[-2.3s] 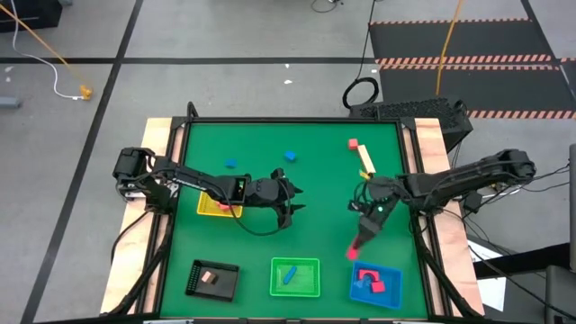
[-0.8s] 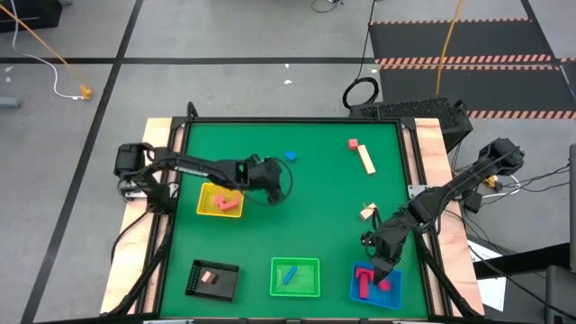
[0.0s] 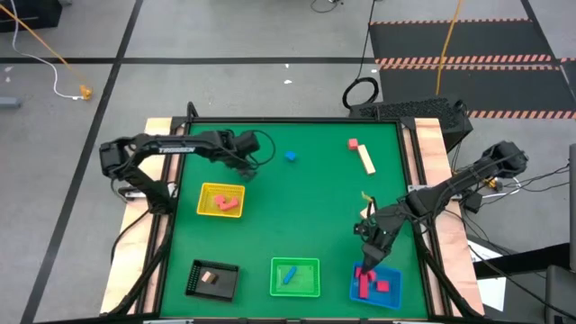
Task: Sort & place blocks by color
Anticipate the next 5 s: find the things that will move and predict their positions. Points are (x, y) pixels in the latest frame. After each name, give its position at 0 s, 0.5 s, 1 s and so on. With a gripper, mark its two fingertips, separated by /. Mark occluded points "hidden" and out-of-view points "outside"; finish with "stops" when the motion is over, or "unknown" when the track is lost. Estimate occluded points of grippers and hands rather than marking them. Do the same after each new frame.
short blue cylinder: hidden hidden hidden hidden hidden hidden (198, 186) (188, 188) stops
robot's left gripper: (238, 157)/(245, 166) (226, 153)/(232, 162) (227, 159)/(233, 169) (229, 160)/(235, 170) (230, 165)/(238, 172) (233, 159)/(240, 167) (235, 164)/(238, 167) (236, 165)/(238, 166) (271, 167)/(276, 172) (280, 171)/(285, 175) (259, 194)/(265, 197)
robot's right gripper: (362, 274)/(366, 271) (342, 244)/(345, 242) (334, 227)/(336, 224) (330, 214)/(332, 211) (329, 210)/(332, 207) (329, 210)/(331, 207) (330, 210)/(331, 207) (330, 211)/(331, 207) (326, 194)/(329, 191) (312, 175)/(318, 169) (297, 165)/(306, 152)

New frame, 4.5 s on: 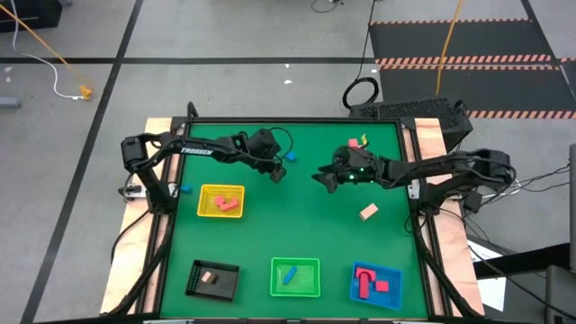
blue block: (290, 156) (290, 156) (290, 156) (290, 156) (290, 156) (290, 156) (290, 156) (290, 156) (294, 154) (298, 152) (301, 180)
robot's left gripper: (280, 171)/(285, 175) (259, 194)/(265, 197) (256, 196)/(262, 200) (256, 196)/(262, 200) (258, 195)/(264, 199) (257, 195)/(263, 200) (255, 196)/(261, 200) (254, 197)/(260, 201) (254, 197)/(260, 201) (254, 196)/(260, 200) (252, 187)/(259, 192)
robot's right gripper: (312, 175)/(318, 169) (297, 165)/(306, 152) (291, 162)/(301, 151) (289, 160)/(298, 148) (291, 159)/(298, 150) (293, 163)/(300, 153) (286, 160)/(293, 148) (286, 159)/(292, 148) (290, 154)/(293, 148) (294, 152)/(296, 148) (300, 181)/(302, 177)

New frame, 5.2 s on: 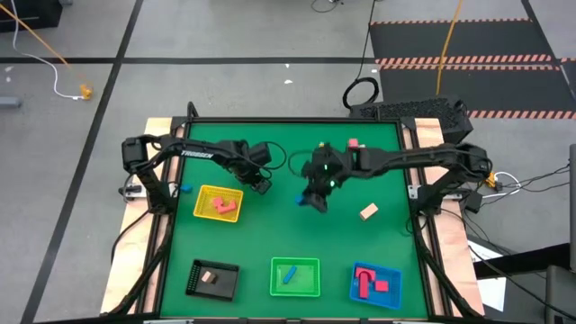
blue block: (302, 200) (299, 251) (295, 274) (294, 279) (302, 282) stops
robot's left gripper: (252, 184)/(259, 188) (262, 179)/(268, 183) (268, 187)/(275, 190) (270, 194)/(277, 197) (278, 190)/(284, 194) (279, 185)/(285, 190) (275, 183)/(281, 188) (276, 180)/(281, 186) stops
robot's right gripper: (300, 205)/(301, 200) (302, 256)/(302, 250) (296, 284)/(296, 278) (293, 283)/(295, 273) (295, 264)/(298, 252) (333, 180)/(346, 172) (356, 210)/(369, 207) (359, 213)/(363, 202) (363, 220)/(363, 207) (360, 218)/(355, 204) (377, 215)/(369, 203)

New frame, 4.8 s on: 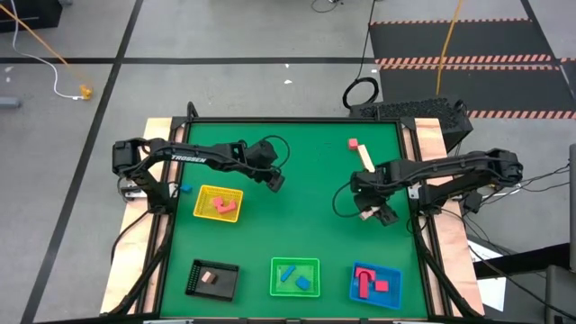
short wooden block: (368, 212) (368, 212) (357, 203) (341, 192) (316, 170) (316, 168) (310, 176) (304, 179) (301, 180) (301, 181) (290, 201)
robot's left gripper: (275, 179)/(281, 183) (277, 176)/(283, 180) (277, 175)/(284, 179) (292, 172)/(297, 175) (302, 169)/(306, 172) (305, 169)/(311, 171) (304, 171)/(311, 170) (302, 174)/(309, 173) (304, 176)/(307, 176) (304, 176)/(307, 176) (304, 181)/(306, 181)
robot's right gripper: (374, 216)/(366, 202) (376, 215)/(369, 202) (366, 211)/(363, 205) (344, 195)/(344, 189) (317, 176)/(318, 169) (317, 175)/(318, 169) (308, 180)/(310, 173) (302, 185)/(303, 178) (303, 183)/(304, 176) (304, 187)/(308, 172) (333, 185)/(340, 171)

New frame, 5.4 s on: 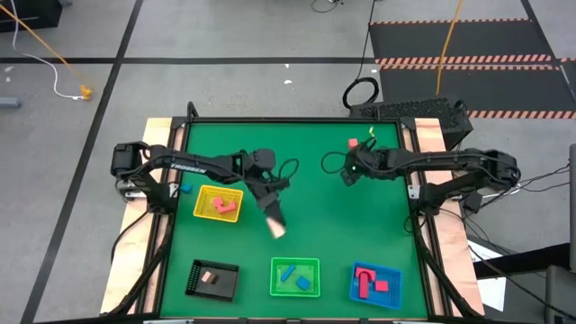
short wooden block: (275, 227) (246, 245) (219, 256) (218, 275) (222, 284) stops
long wooden block: hidden hidden (366, 159) (366, 159) (366, 159) (366, 159) (367, 160) (358, 161) (339, 163) (318, 166) (300, 170)
robot's left gripper: (285, 226)/(285, 227) (255, 244)/(256, 245) (225, 252)/(229, 255) (218, 261)/(224, 266) (217, 268)/(220, 270) (224, 262)/(226, 263) (245, 227)/(246, 229) (277, 192)/(280, 194) (288, 167)/(295, 171) stops
robot's right gripper: (350, 167)/(364, 160) (354, 169)/(368, 164) (359, 161)/(372, 156) (357, 156)/(371, 153) (360, 165)/(374, 162) (360, 164)/(373, 162) (366, 166)/(372, 165) (359, 166)/(364, 165) (338, 170)/(341, 168) (315, 171)/(318, 166) (300, 177)/(302, 171)

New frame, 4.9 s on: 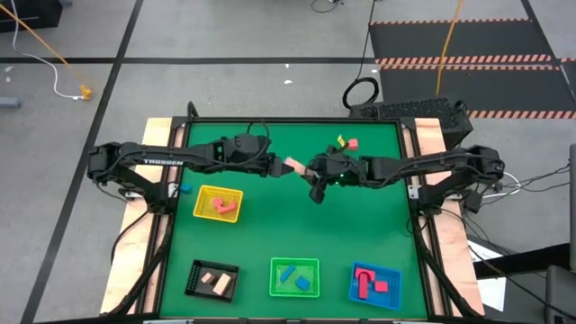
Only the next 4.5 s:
long wooden block: (301, 169) (297, 175) (296, 174) (295, 174) (292, 180) (287, 197) (263, 236) (238, 276) (218, 278) (199, 272)
robot's left gripper: (286, 167)/(294, 168) (285, 168)/(293, 170) (285, 169)/(292, 171) (289, 169)/(291, 169) (288, 170)/(290, 171) (282, 191)/(284, 192) (271, 239)/(273, 240) (235, 268)/(239, 269) (211, 272)/(214, 273) (196, 262)/(200, 263)
robot's right gripper: (302, 176)/(304, 170) (299, 181)/(301, 175) (299, 181)/(301, 175) (300, 180)/(302, 173) (303, 181)/(307, 170) (332, 167)/(338, 157) (349, 167)/(356, 157) (348, 182)/(353, 172) (339, 180)/(344, 171) (332, 176)/(338, 168)

